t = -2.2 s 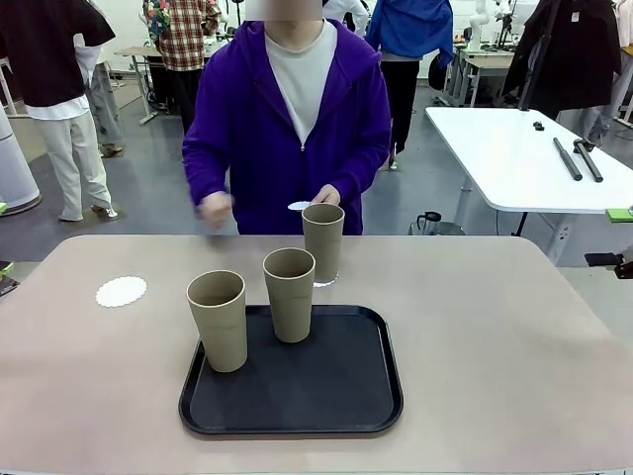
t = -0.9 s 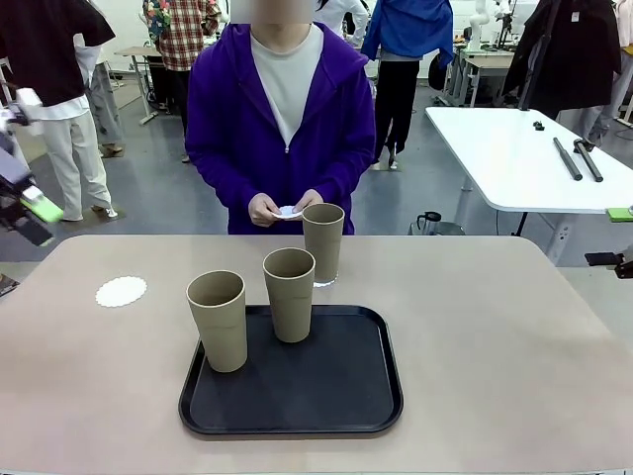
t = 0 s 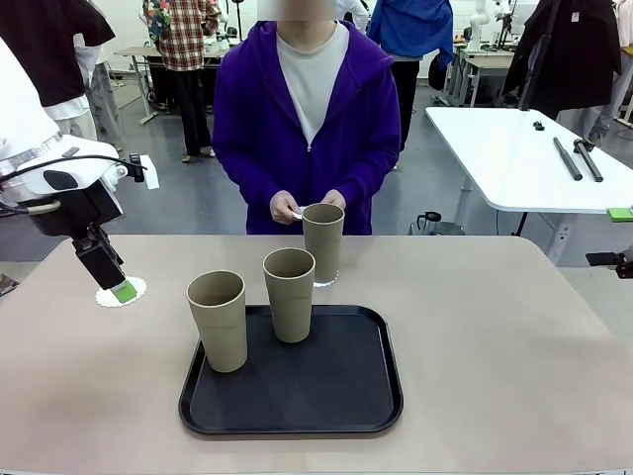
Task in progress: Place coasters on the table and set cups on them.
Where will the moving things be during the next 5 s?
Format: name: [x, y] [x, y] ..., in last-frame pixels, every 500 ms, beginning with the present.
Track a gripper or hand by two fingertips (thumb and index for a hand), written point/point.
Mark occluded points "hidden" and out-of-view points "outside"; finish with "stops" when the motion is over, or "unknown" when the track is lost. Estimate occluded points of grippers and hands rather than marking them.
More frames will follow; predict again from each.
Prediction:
robot's left gripper: [131, 298]/[119, 267] [133, 296]/[123, 266] [128, 273]/[138, 247] [127, 300]/[150, 276] [137, 323]/[161, 291] [153, 326]/[173, 293] [153, 322]/[174, 289] [170, 331]/[186, 297] [182, 350]/[199, 315] [199, 350]/[216, 315] [211, 348]/[228, 314]

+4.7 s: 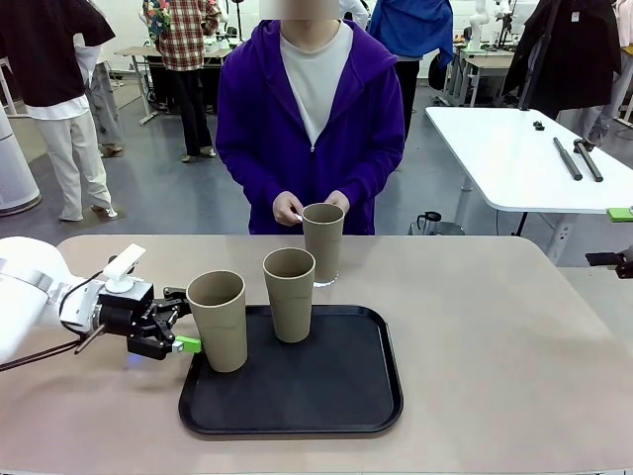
tall beige cup: [220, 320] [218, 311] [216, 302] [214, 294] [208, 217] [188, 193] [130, 177] [87, 172] [88, 180] [90, 184] [74, 192]
robot's left gripper: [203, 347]/[220, 313] [217, 353]/[234, 318] [235, 336]/[243, 320] [223, 323]/[238, 291] [219, 229]/[230, 204] [216, 231]/[228, 206] [133, 191]/[135, 170] [97, 186]/[95, 169] [104, 196]/[106, 181] [104, 197]/[106, 182] [89, 202]/[96, 189]

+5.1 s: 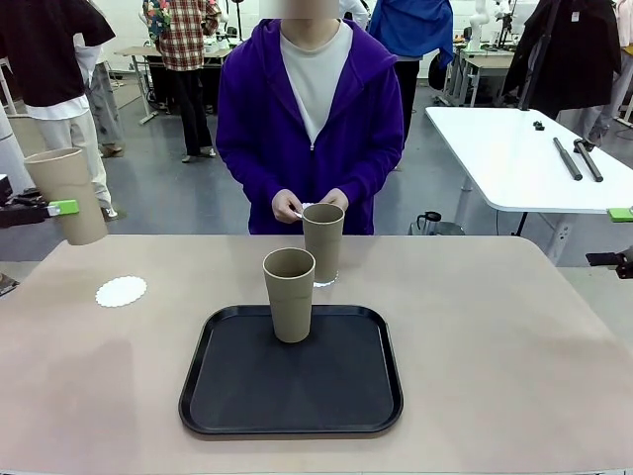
tall beige cup: [68, 195] [72, 222] [92, 239] [102, 247] [106, 254] stops
robot's left gripper: [81, 206]/[89, 193] [84, 237]/[93, 220] [102, 256]/[110, 236] [112, 265]/[119, 245] [116, 269]/[123, 249] [112, 273]/[120, 251] [107, 283]/[118, 259] [96, 293]/[109, 268] [45, 248]/[53, 225] [32, 226]/[28, 202] [14, 239]/[16, 212]

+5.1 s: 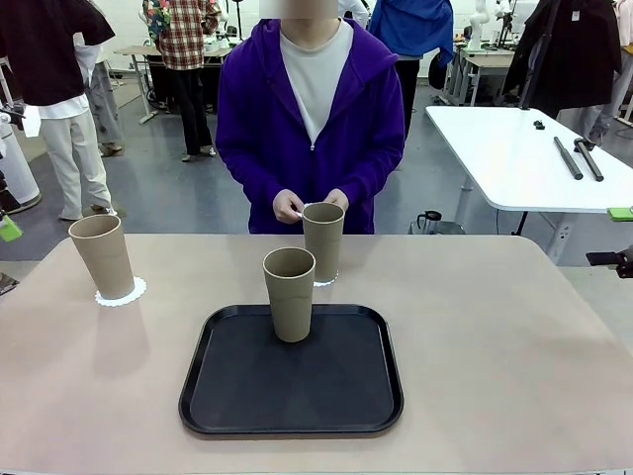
white scalloped paper coaster: [312, 211] [312, 211] [312, 211] [312, 211] [312, 210] [312, 209] [314, 204] [364, 213] [464, 255] [499, 295] [497, 298]
hand on the left: [304, 209]/[301, 216] [304, 209]/[301, 216] [304, 209]/[301, 216] [304, 210]/[301, 217] [304, 209]/[301, 216] [304, 207]/[301, 214] [304, 203]/[301, 209] [309, 194]/[309, 203] [310, 193]/[314, 202] [308, 197]/[311, 204] [303, 205]/[301, 212]
hand on the right: [319, 205]/[322, 213] [320, 205]/[323, 213] [320, 205]/[323, 213] [320, 205]/[323, 213] [321, 205]/[324, 213] [321, 205]/[324, 212] [328, 203]/[332, 209] [375, 212]/[378, 216] [465, 247]/[475, 248] [472, 265]/[478, 265] [381, 210]/[383, 223]
robot's left gripper: [14, 238]/[16, 212] [14, 239]/[15, 212] [15, 239]/[16, 212] outside outside outside outside stops

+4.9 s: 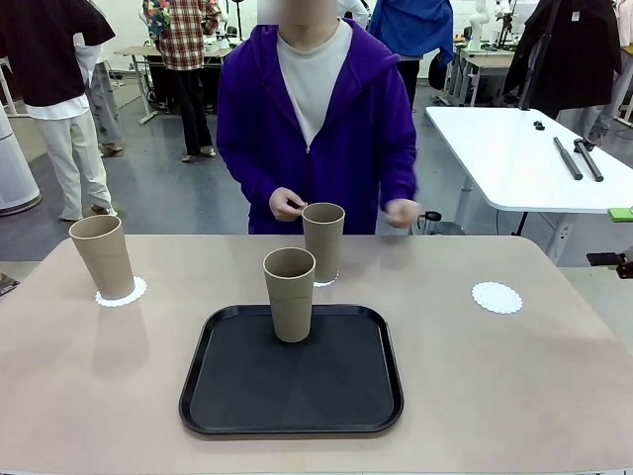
hand on the left: [305, 205]/[303, 211] [296, 207]/[296, 215] [288, 208]/[289, 219] [280, 210]/[283, 223] [282, 220]/[286, 230] [283, 230]/[288, 238] stops
hand on the right: [389, 210]/[392, 223] [350, 210]/[350, 225] [311, 211]/[308, 227] [272, 212]/[266, 229] [274, 222]/[271, 234] [276, 232]/[275, 240] stops
robot's right gripper: [591, 259]/[610, 216] [585, 244]/[602, 204] [541, 170]/[536, 156] [461, 197]/[441, 208] [413, 232]/[395, 252] [411, 235]/[393, 254] [408, 233]/[391, 254] [361, 222]/[352, 248] [355, 257]/[365, 287] [335, 272]/[343, 303] [328, 275]/[336, 307]

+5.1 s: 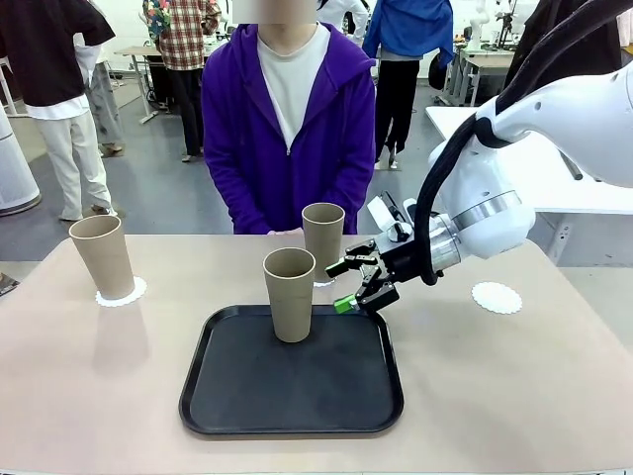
tall beige cup: [290, 294] [290, 294] [290, 294] [290, 294] [290, 294] [289, 294] [287, 294] [284, 294] [284, 291] [285, 285] [286, 279]
robot's right gripper: [329, 275]/[336, 307] [326, 277]/[333, 307] [321, 270]/[323, 296] [314, 280]/[316, 306] [307, 284]/[311, 310] [302, 289]/[308, 316] [294, 286]/[300, 311] [281, 289]/[287, 315] [276, 295]/[282, 316] [273, 300]/[278, 316] [279, 279]/[285, 302]

